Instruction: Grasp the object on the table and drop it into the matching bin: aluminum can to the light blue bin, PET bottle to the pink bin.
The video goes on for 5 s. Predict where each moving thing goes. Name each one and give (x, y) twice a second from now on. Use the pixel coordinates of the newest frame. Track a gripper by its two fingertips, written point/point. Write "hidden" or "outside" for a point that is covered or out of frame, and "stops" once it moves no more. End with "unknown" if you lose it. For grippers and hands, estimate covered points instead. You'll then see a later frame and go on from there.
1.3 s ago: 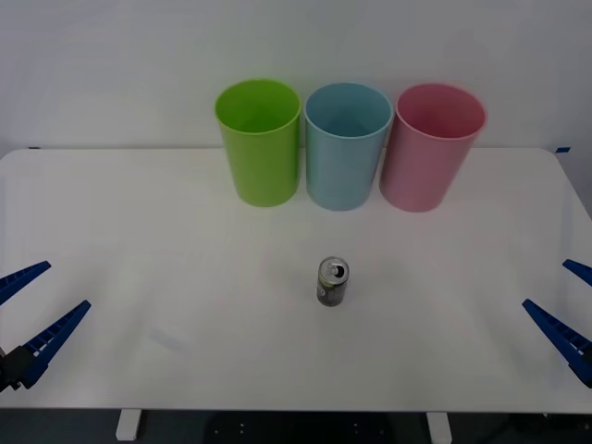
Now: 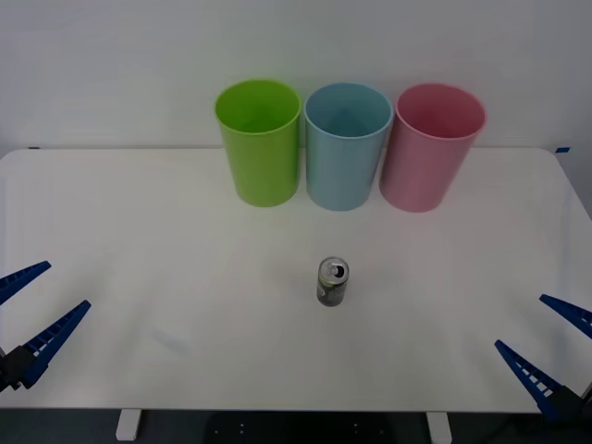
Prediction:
right gripper: (497, 342)/(541, 297) (463, 336)/(506, 293) (429, 330)/(472, 289) (396, 324)/(438, 286) (372, 322)/(414, 283) (348, 319)/(391, 281) (333, 309)/(376, 272) (318, 299)/(360, 264) (306, 290)/(346, 256) (309, 285)/(342, 258) (312, 279)/(337, 260)

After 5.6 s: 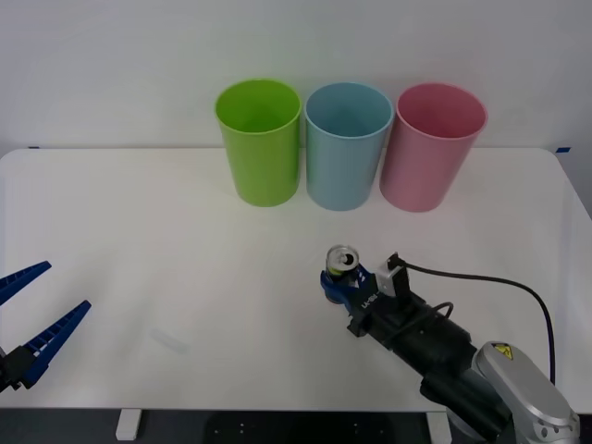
dark aluminum soda can: (339, 273) (356, 256) (376, 213) (393, 156) (395, 109) (386, 74) (374, 60) (365, 57) hidden hidden hidden
right gripper: (323, 273)/(344, 256) (337, 253)/(361, 238) (352, 209)/(379, 196) (369, 151)/(397, 141) (372, 102)/(399, 94) (364, 68)/(390, 61) (353, 54)/(380, 48) (342, 49)/(373, 44) (328, 50)/(373, 42) (328, 62)/(380, 50) (346, 101)/(396, 81)

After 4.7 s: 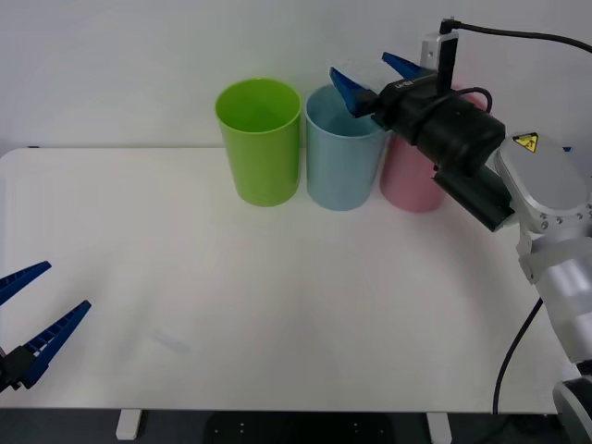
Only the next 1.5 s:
right gripper: (331, 68)/(384, 55) (359, 130)/(407, 103) (387, 191)/(431, 152) (413, 248)/(452, 198)

